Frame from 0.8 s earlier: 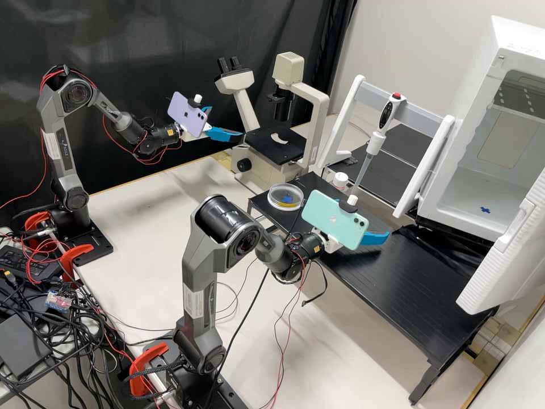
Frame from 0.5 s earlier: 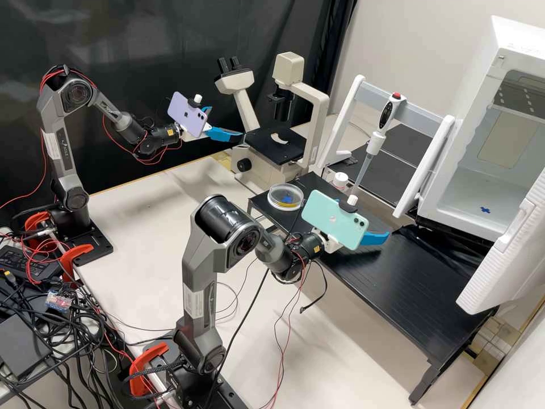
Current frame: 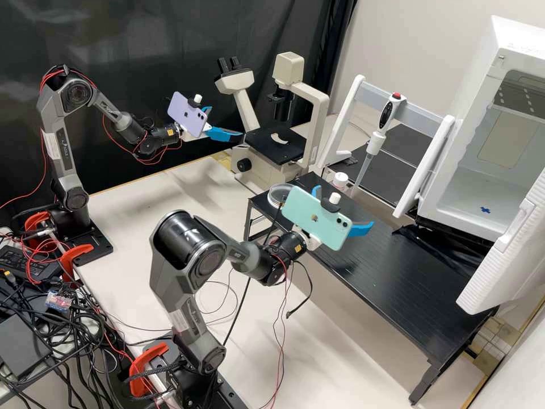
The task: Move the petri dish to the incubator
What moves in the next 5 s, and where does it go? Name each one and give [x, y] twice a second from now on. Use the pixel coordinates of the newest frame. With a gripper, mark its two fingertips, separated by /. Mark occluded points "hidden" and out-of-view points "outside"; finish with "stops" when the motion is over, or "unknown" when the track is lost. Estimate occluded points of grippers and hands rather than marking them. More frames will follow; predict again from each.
clear petri dish: [285, 197] [285, 197] [285, 197] [285, 197] [286, 197] [300, 200] [333, 209] [365, 219] [402, 222] [441, 222] [469, 220]
robot's right gripper: [372, 225]/[327, 192] [320, 199]/[271, 178] [311, 207]/[264, 188] [306, 205]/[273, 191] [309, 205]/[276, 191] [309, 204]/[277, 189] [310, 204]/[278, 190] [360, 225]/[329, 203] [434, 238]/[402, 208] [470, 237]/[439, 206] [489, 235]/[459, 205]

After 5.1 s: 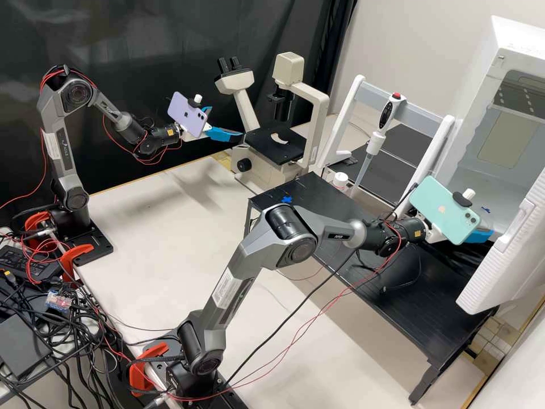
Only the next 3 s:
clear petri dish: [473, 220] [483, 215] [487, 211] stops
robot's right gripper: [493, 235]/[462, 205] [501, 228]/[469, 201] [507, 224]/[474, 198] [512, 235]/[468, 198] [505, 233]/[460, 197] [501, 242]/[456, 201] [476, 258]/[430, 211]

